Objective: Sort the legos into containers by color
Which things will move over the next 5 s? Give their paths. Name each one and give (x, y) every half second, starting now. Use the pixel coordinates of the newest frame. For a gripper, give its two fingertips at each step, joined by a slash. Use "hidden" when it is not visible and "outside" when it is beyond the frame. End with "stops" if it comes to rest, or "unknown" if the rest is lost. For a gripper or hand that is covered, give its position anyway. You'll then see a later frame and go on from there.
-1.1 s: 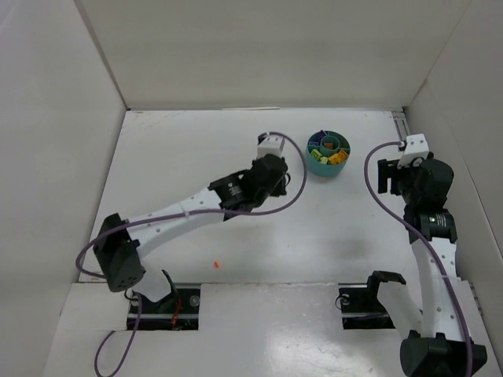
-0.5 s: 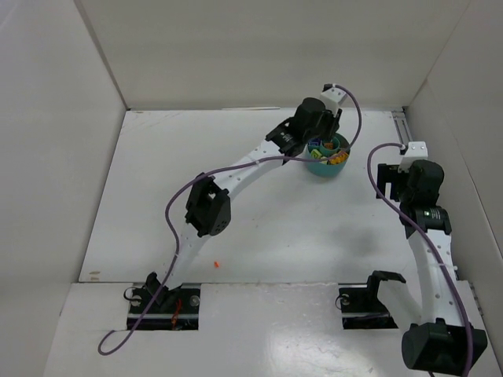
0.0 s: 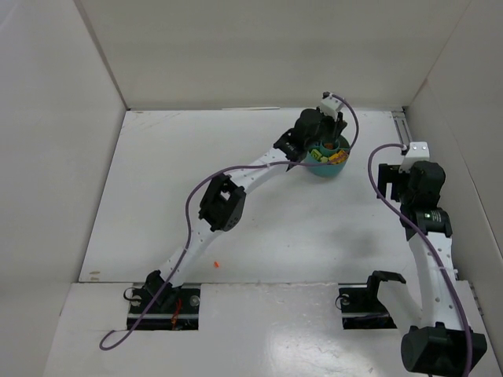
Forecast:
robot's left gripper: (342, 120)/(345, 122) (339, 126)/(343, 129) (338, 128)/(344, 132) (327, 120)/(347, 132) (217, 119)/(245, 115) (179, 202)/(203, 187) (175, 207)/(199, 191) (172, 206)/(195, 191) (172, 206)/(195, 191) (175, 202)/(198, 187) (195, 181)/(220, 169)
robot's right gripper: (384, 182)/(416, 182) (380, 185)/(411, 185) (379, 186)/(409, 185) (373, 182)/(403, 178) (293, 205)/(306, 183) (235, 259)/(246, 241) (214, 268)/(225, 258) (211, 265)/(219, 259) (213, 264)/(216, 262) (226, 248)/(227, 247) (332, 142)/(334, 142)

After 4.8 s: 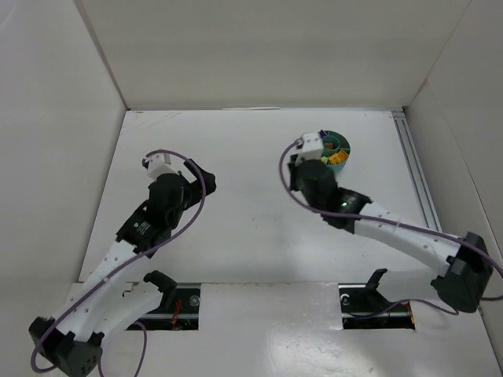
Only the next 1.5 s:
robot's left gripper: (188, 189)/(213, 175) (188, 168)/(212, 156) (183, 166)/(207, 155) (183, 166)/(207, 155)
robot's right gripper: (290, 166)/(292, 166) (353, 125)/(355, 125) (341, 132)/(343, 132) (337, 133)/(346, 130)

